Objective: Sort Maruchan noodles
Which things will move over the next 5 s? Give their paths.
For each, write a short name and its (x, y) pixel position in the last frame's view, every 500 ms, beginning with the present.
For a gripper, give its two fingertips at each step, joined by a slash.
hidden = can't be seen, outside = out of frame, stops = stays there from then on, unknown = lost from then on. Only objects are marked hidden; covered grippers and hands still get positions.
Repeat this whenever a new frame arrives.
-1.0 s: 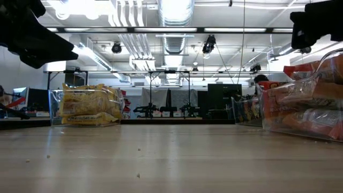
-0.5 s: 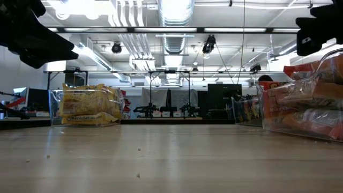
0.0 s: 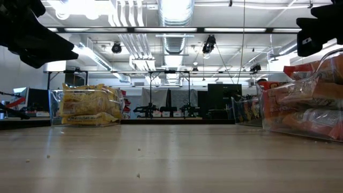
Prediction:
robot's left gripper: (78, 55)/(74, 47) (78, 55)/(73, 47) (74, 42)/(69, 27) (72, 40)/(67, 26) (73, 43)/(68, 30) stops

